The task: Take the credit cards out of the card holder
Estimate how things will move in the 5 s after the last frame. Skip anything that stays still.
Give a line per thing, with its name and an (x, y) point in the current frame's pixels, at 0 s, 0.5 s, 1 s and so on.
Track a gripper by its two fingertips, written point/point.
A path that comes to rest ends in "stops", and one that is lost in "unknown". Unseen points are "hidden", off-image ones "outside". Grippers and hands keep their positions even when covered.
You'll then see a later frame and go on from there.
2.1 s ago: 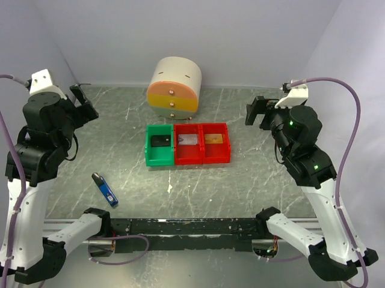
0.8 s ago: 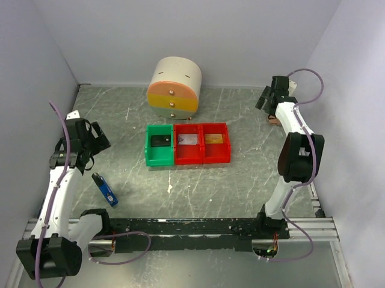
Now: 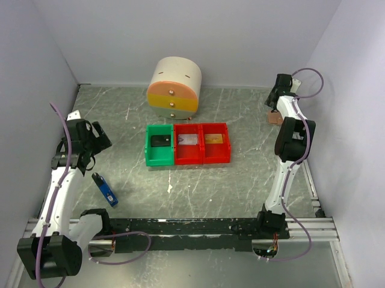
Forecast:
brown leather card holder: (277, 118) (274, 124) (271, 129) (271, 129) (271, 129) (270, 133) (263, 147) (262, 148) (262, 149) (262, 151) (264, 154)
robot's right gripper: (272, 106)/(285, 113) (273, 114)/(282, 119) (263, 125)/(275, 131) (269, 119)/(279, 125) (268, 117)/(281, 124) (266, 125)/(279, 131) (255, 143)/(266, 146) (257, 138)/(271, 144) (257, 141)/(270, 145) (259, 143)/(267, 145) (256, 150)/(258, 151)

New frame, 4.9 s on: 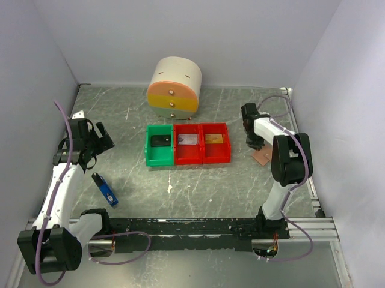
brown leather card holder: (263, 154) (264, 155) (251, 162) (238, 169) (222, 180) (203, 195) (197, 199) stops
robot's left gripper: (93, 151)/(111, 142) (93, 151)/(111, 142) (93, 151)/(111, 142) (93, 151)/(111, 142) (93, 151)/(112, 143) (92, 153)/(110, 144) (97, 152)/(114, 143) (122, 156)/(134, 147) (151, 167)/(163, 165) (161, 181)/(175, 181) (169, 189)/(179, 189)
robot's right gripper: (257, 149)/(259, 149) (254, 152)/(261, 153) (254, 155)/(258, 155) (250, 160)/(251, 160) (218, 187)/(219, 187) (189, 203)/(193, 202) (170, 194)/(187, 189) (198, 186)/(217, 186) (200, 194)/(218, 195) (197, 201)/(212, 200) (198, 196)/(209, 195)

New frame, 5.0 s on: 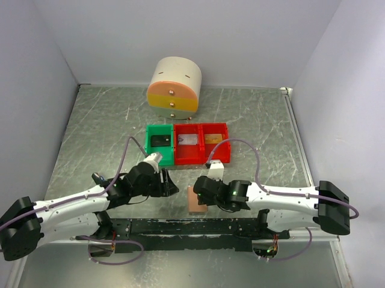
brown leather card holder: (197, 199) (197, 199) (197, 199) (197, 199) (197, 199) (197, 199) (197, 199) (197, 199) (197, 199) (192, 198) (183, 196)
robot's left gripper: (168, 189)/(178, 189) (164, 188)/(174, 187) (160, 187)/(173, 185) (164, 191)/(176, 190) (171, 196)/(183, 196) (182, 200)/(192, 201) (184, 197)/(194, 198) (184, 196)/(193, 197) (183, 196)/(192, 197) (169, 190)/(186, 191) (149, 180)/(166, 178)
robot's right gripper: (199, 196)/(209, 195) (195, 194)/(203, 193) (198, 196)/(204, 195) (199, 196)/(202, 195) (201, 197)/(203, 196) (202, 197)/(204, 197) (208, 195)/(213, 195) (213, 196)/(217, 196) (212, 194)/(213, 194) (204, 192)/(205, 192) (186, 185)/(187, 185)

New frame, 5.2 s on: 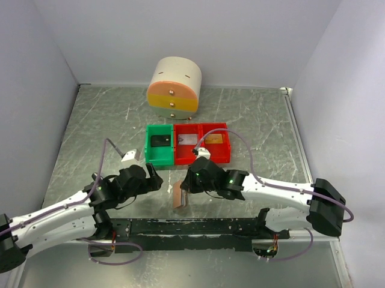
brown leather card holder: (180, 195) (169, 195) (169, 195) (176, 196) stops
robot's left gripper: (145, 183)/(162, 179) (137, 187)/(154, 182) (141, 186)/(157, 182) (157, 186)/(170, 186) (162, 187)/(175, 187) (163, 190)/(174, 189) (161, 191)/(175, 190) (161, 189)/(174, 188) (165, 190)/(175, 190) (178, 193)/(186, 194) (183, 200)/(190, 202)
robot's right gripper: (182, 186)/(182, 186) (169, 181)/(170, 181) (183, 180)/(184, 180) (203, 196)/(204, 196) (202, 195)/(203, 195) (202, 195)/(203, 195) (201, 195)/(202, 195) (201, 195)/(202, 195) (201, 195)/(202, 195) (202, 195)/(203, 195) (198, 184)/(204, 185)

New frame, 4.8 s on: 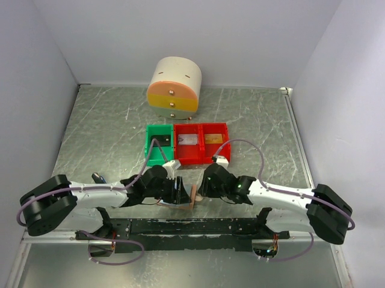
robot's left gripper: (183, 199)/(191, 201) (183, 200)/(190, 201) (173, 195)/(184, 196) (161, 194)/(174, 195) (161, 191)/(175, 192) (163, 193)/(176, 194) (171, 194)/(179, 194) (179, 201)/(187, 202) (182, 202)/(190, 204) (180, 201)/(190, 204) (164, 197)/(178, 200)
robot's right gripper: (199, 191)/(205, 191) (191, 182)/(194, 183) (190, 192)/(192, 192) (188, 192)/(190, 192) (188, 192)/(190, 192) (188, 192)/(191, 192) (188, 192)/(191, 192) (191, 189)/(194, 189) (187, 179)/(191, 180) (190, 193)/(193, 193) (191, 193)/(194, 193)

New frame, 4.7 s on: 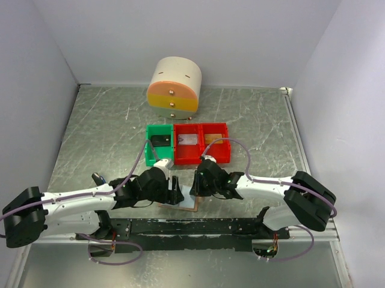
robot's left gripper: (170, 195)/(184, 198) (163, 198)/(177, 200) (163, 195)/(177, 196) (166, 196)/(179, 198) (170, 197)/(181, 199) (174, 198)/(185, 200) (152, 182)/(167, 179) (136, 178)/(151, 172) (136, 183)/(150, 177) (141, 184)/(155, 179) (160, 192)/(170, 191)
robot's right gripper: (190, 193)/(194, 193) (191, 193)/(194, 193) (191, 193)/(194, 193) (191, 193)/(194, 193) (191, 192)/(194, 192) (190, 192)/(194, 192) (180, 180)/(189, 179) (167, 190)/(180, 187) (167, 191)/(180, 189) (173, 191)/(178, 190) (178, 192)/(181, 192)

